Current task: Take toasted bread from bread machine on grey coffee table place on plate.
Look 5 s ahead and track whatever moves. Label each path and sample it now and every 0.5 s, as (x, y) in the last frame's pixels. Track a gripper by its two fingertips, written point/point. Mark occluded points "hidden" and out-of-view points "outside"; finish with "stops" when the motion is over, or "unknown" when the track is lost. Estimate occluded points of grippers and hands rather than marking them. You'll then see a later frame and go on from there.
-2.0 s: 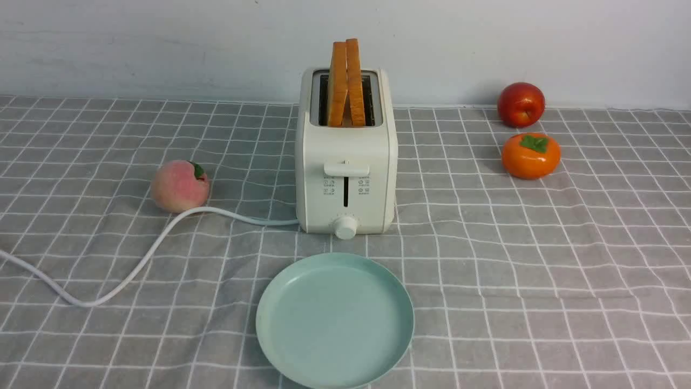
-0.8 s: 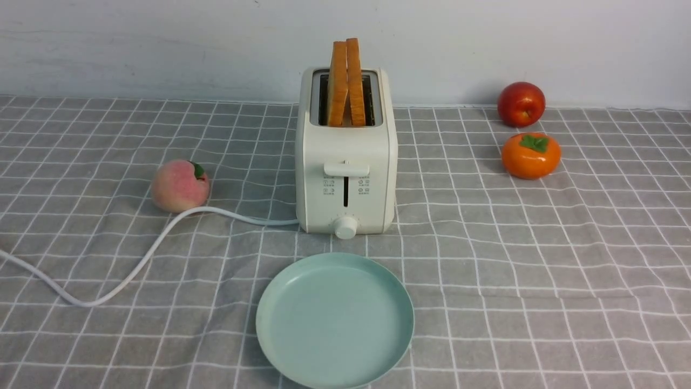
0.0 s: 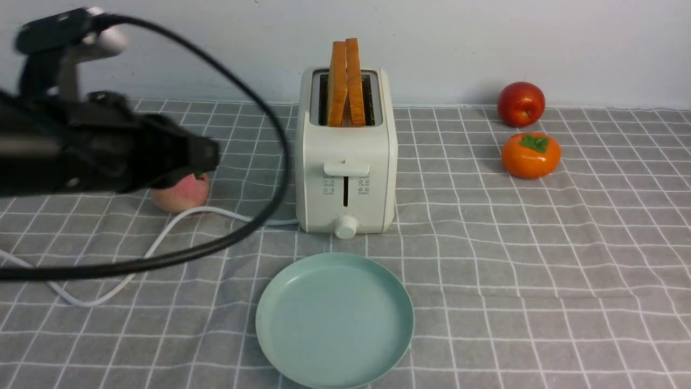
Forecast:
toasted bread slice: (338, 89) (338, 89) (338, 89) (331, 73) (327, 2) (385, 194) (342, 322) (333, 298) (331, 302) (329, 307) (326, 310)
toasted bread slice: (355, 86) (355, 86) (355, 86) (358, 86) (369, 86) stops
robot's left gripper: (216, 156)/(216, 156) (330, 102)/(335, 103) (320, 103)/(359, 116) (329, 97)/(333, 99) outside (343, 170)/(348, 169) (312, 304)/(316, 305) (312, 267)/(315, 265) (301, 282)/(307, 280) (244, 294)/(279, 289) (166, 272)/(166, 272)
robot's right gripper: outside outside outside outside outside outside outside outside outside outside (576, 143)/(583, 143)

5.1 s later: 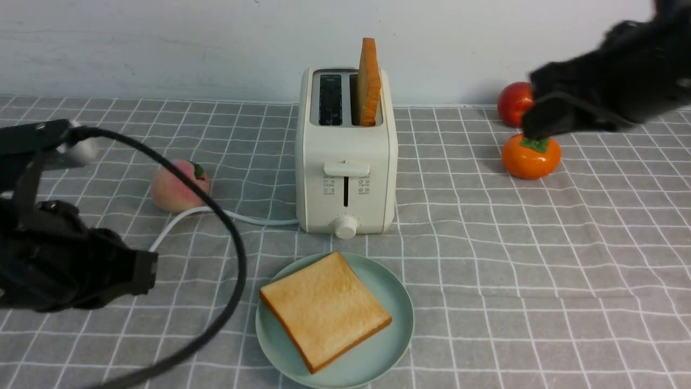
toasted bread slice: (369, 86) (387, 51) (404, 16) (434, 39) (422, 126) (351, 238) (345, 293) (354, 306) stops
robot's left gripper: (152, 275)/(152, 275) (87, 358)/(87, 358) outside outside outside outside outside outside outside stops
robot's right gripper: (524, 126)/(533, 126) (360, 74)/(405, 73) (373, 53)/(383, 53) outside (403, 185)/(412, 184) (361, 215)/(368, 219) (371, 284)/(392, 291) (542, 114)/(554, 113) outside outside outside

